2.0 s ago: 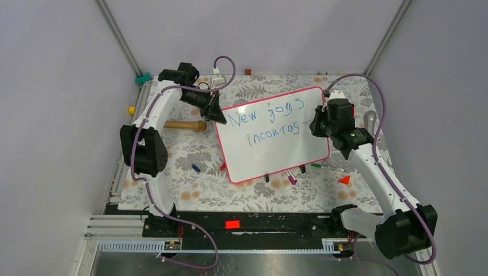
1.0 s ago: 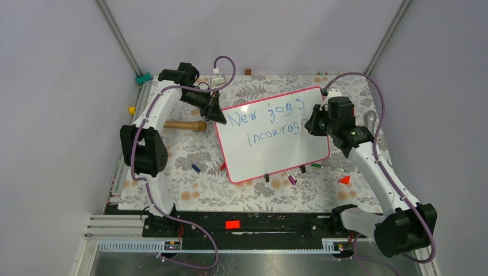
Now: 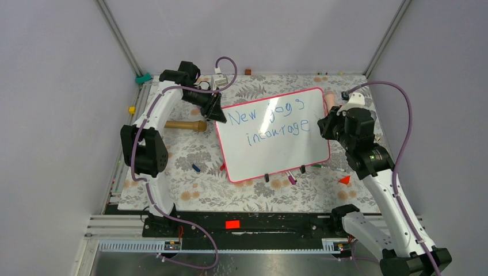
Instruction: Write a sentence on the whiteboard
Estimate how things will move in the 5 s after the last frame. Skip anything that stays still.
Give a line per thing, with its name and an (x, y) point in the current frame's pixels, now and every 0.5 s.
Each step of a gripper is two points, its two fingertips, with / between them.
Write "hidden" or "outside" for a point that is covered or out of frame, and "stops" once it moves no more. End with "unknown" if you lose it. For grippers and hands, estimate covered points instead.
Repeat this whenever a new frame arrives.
white marker pen: (325, 127) (322, 125) (317, 122) (313, 118) (312, 118) (310, 120) (305, 123) (295, 129) (259, 151) (232, 161) (223, 167)
blue marker cap: (196, 168) (196, 168) (196, 168) (196, 168) (196, 168) (196, 168) (196, 168) (197, 168) (196, 166) (201, 162) (203, 160)
robot's left gripper: (225, 117)/(226, 120) (212, 102)/(218, 114) (193, 101)/(206, 113) (155, 133)/(179, 129) (148, 154)/(168, 140) (182, 165)/(189, 155) (187, 170)/(194, 161) (194, 168)/(196, 166) (192, 167)/(193, 166) (199, 161)/(200, 160) (201, 159)/(201, 158)
robot's right gripper: (320, 121)/(321, 121) (317, 122)/(319, 122) (313, 121)/(315, 121) (309, 117)/(310, 117) (308, 118)/(310, 118) (307, 120)/(309, 120) (308, 120)/(309, 120) (296, 127)/(298, 127) (256, 154)/(257, 153) (230, 162)/(232, 161) (224, 169)/(225, 167)

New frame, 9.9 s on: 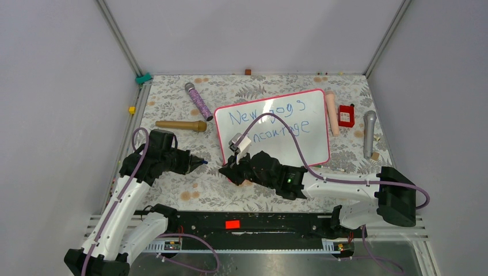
white marker pen: (220, 169) (217, 169) (211, 166) (205, 166) (207, 176) (206, 179) (201, 175) (197, 171) stops
blue marker cap: (204, 162) (204, 162) (201, 161) (198, 163) (202, 173) (202, 174) (196, 166) (191, 159) stops
robot's left gripper: (202, 161)/(202, 160) (202, 161)/(202, 160) (201, 161)/(201, 160) (198, 163)/(198, 162) (202, 169)/(202, 168) (195, 172)/(196, 171) (180, 158)/(194, 149) (172, 145)/(193, 136) (162, 141)/(184, 133) (163, 136)/(184, 131) (163, 132)/(181, 130)
robot's right gripper: (220, 169)/(221, 168) (217, 168)/(218, 167) (210, 165)/(211, 164) (204, 166)/(205, 165) (203, 175)/(214, 164) (218, 179)/(233, 164) (249, 176)/(265, 161) (309, 148)/(330, 146) (319, 142)/(338, 144) (319, 136)/(337, 137) (318, 133)/(340, 135)

